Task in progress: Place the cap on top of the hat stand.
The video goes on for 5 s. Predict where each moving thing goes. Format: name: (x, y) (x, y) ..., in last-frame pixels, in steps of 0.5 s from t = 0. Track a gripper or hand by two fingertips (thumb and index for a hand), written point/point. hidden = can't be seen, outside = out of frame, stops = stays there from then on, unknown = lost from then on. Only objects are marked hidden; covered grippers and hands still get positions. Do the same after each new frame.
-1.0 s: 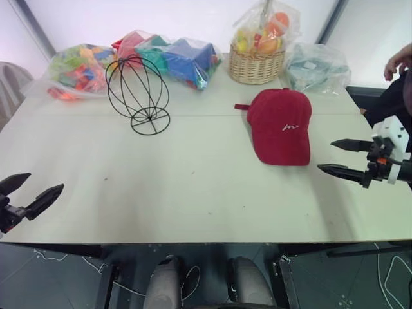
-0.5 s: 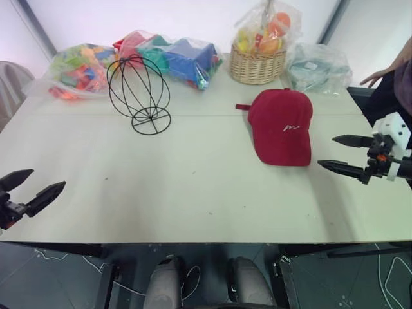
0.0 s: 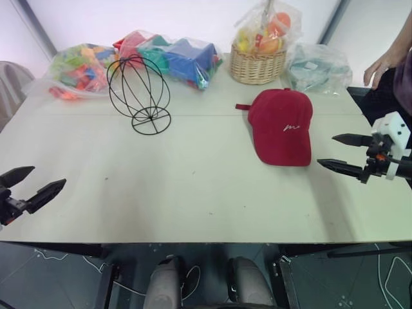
red baseball cap: (280, 127) (280, 127) (280, 127) (271, 124) (257, 120) (256, 122) (253, 122) (250, 122) (248, 120) (183, 51) (135, 24)
left gripper: (35, 167)/(66, 179) (64, 122)/(89, 143) (95, 117)/(110, 140) (110, 124)/(124, 146) (102, 129)/(120, 150) (97, 129)/(115, 149) (100, 136)/(116, 157) (102, 142)/(118, 164) (104, 147)/(118, 170) (53, 140)/(44, 166) (15, 136)/(0, 165)
right gripper: (332, 138)/(317, 160) (331, 118)/(310, 144) (316, 145)/(303, 176) (294, 147)/(288, 169) (272, 150)/(272, 155) (270, 147)/(266, 160) (264, 146)/(262, 156) (259, 146)/(259, 153) (254, 144)/(256, 150) (196, 79)/(198, 88) (148, 53)/(151, 64)
human hand: (374, 89)/(366, 85) (406, 46)/(402, 52) outside outside (362, 67)/(359, 75) outside outside outside outside outside outside

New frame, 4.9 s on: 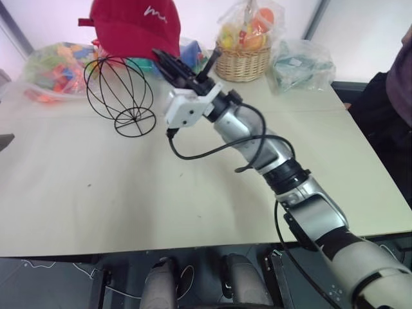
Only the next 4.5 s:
red baseball cap: (135, 19) (133, 42) (117, 46) (103, 71) (103, 86) (106, 94) (107, 98) (109, 98) (114, 97) (117, 97)
left gripper: (15, 135)/(0, 164) (17, 138)/(0, 167) (22, 136)/(0, 166) (23, 133)/(0, 163) (23, 131)/(0, 161) (23, 134)/(0, 163) (24, 135)/(0, 165) (28, 137)/(0, 167) (24, 153)/(0, 183) (13, 160)/(0, 189)
right gripper: (152, 49)/(154, 60) (135, 71)/(138, 80) (114, 77)/(118, 86) (99, 102)/(103, 109) (101, 124)/(105, 131) (102, 130)/(106, 137) (103, 129)/(109, 144) (98, 132)/(107, 156) (173, 116)/(168, 147) (239, 108)/(229, 140)
human hand: outside outside outside (408, 98)/(400, 95) (397, 113)/(393, 110) (399, 111)/(393, 111) (394, 110)/(388, 112) (390, 112)/(385, 113) (396, 117)/(389, 119) (399, 119)/(391, 122)

